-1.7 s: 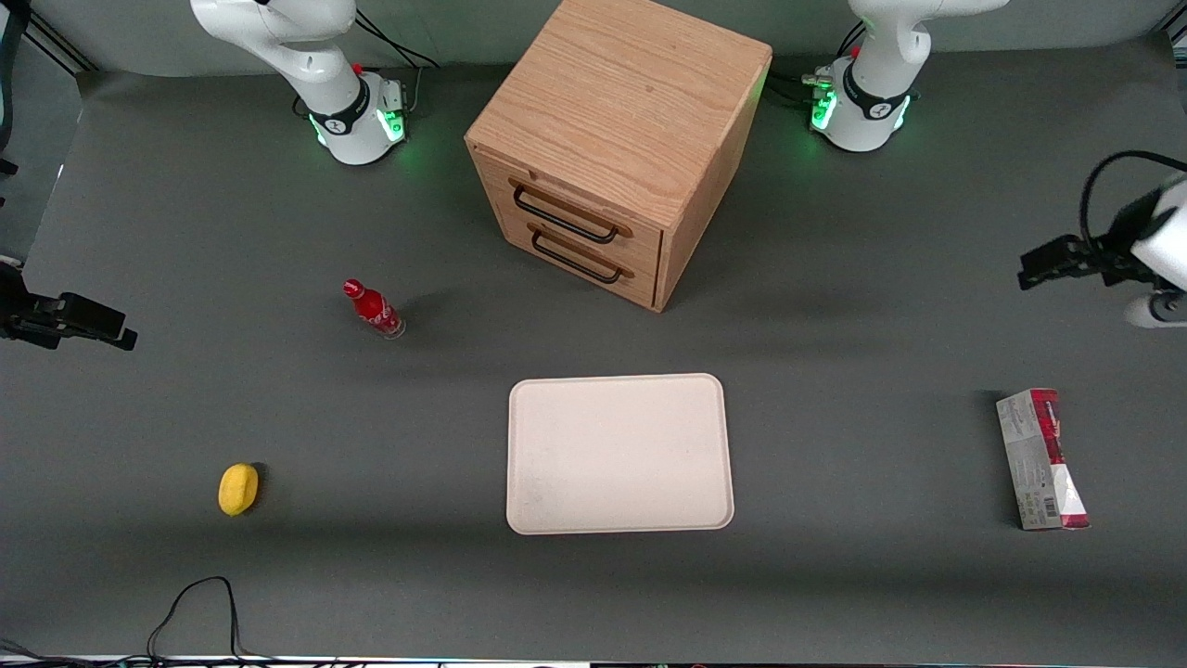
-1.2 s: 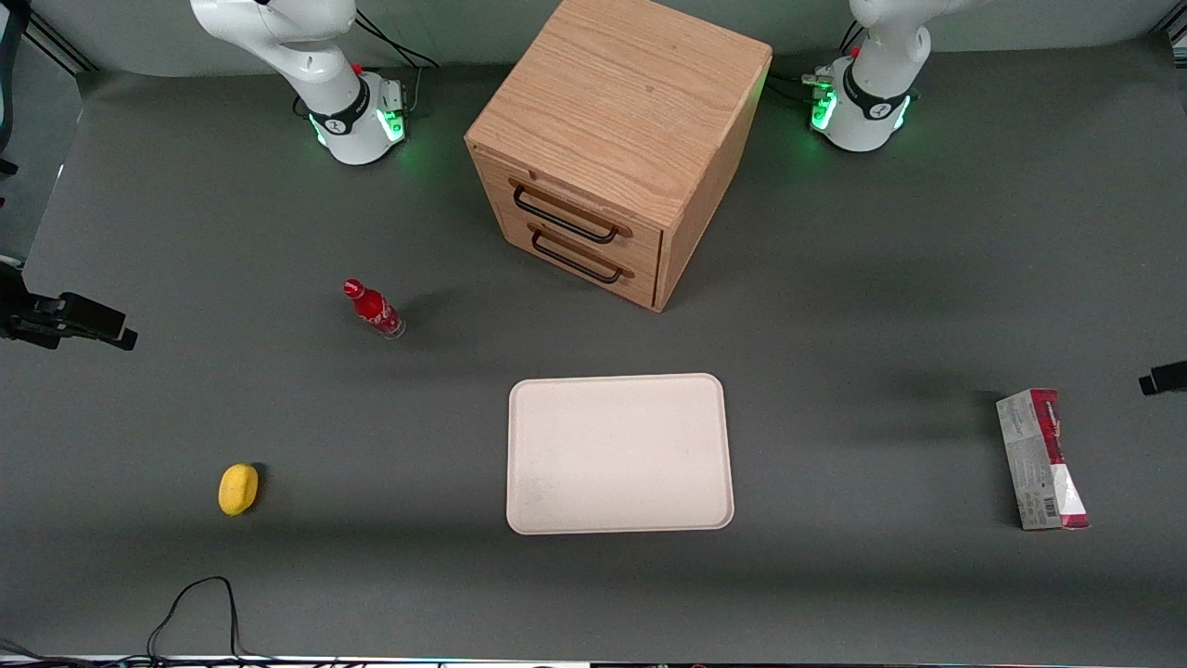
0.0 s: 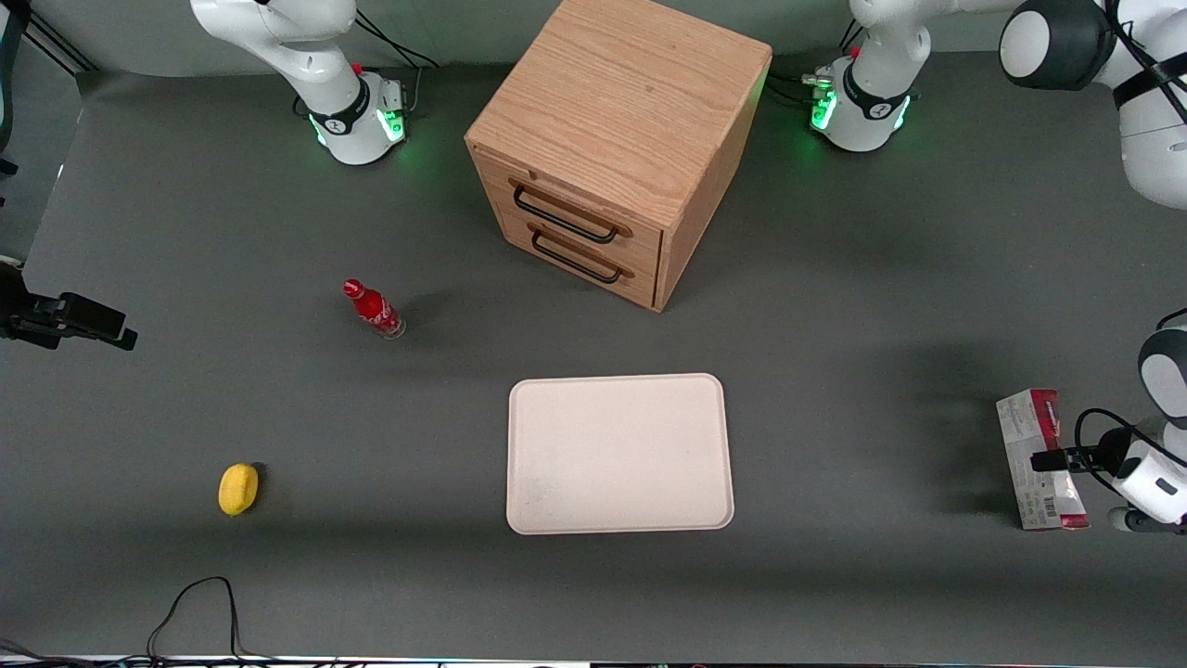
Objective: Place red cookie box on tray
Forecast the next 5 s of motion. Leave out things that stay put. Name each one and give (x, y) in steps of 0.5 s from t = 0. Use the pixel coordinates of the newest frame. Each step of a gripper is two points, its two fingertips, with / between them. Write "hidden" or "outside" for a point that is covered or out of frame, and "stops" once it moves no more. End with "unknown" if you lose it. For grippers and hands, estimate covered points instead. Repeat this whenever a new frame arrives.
red and white cookie box: (1042, 458) (1042, 458) (1040, 459) (1048, 460) (1134, 425) (1144, 385) (1061, 361) (850, 355) (735, 358) (718, 401) (710, 435)
gripper: (1035, 464)/(1092, 462) (1018, 459)/(1072, 457) (1031, 459)/(1049, 458) (1046, 460)/(1047, 460) (1150, 422)/(1152, 422) outside (1055, 362)/(1058, 362) (846, 347)/(849, 347) (712, 324)/(714, 324) (715, 398)/(717, 398) (705, 431)/(707, 431)

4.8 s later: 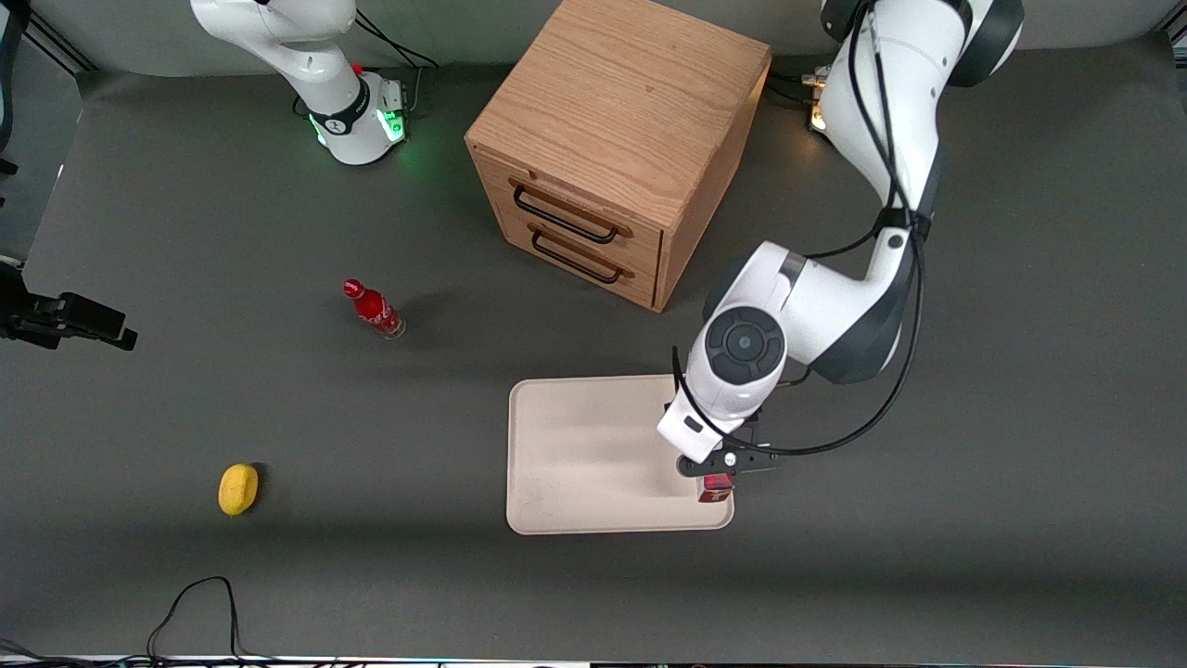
gripper: (705, 420)/(706, 420) (705, 434)/(706, 434) (695, 437)/(713, 435) (688, 416)/(747, 409) (753, 314)/(829, 303) (908, 291)/(990, 285) (1000, 294)/(1082, 292) (1033, 313)/(1114, 313) (1059, 297)/(1140, 298) (1041, 293)/(1122, 296) (1022, 293)/(1102, 296)

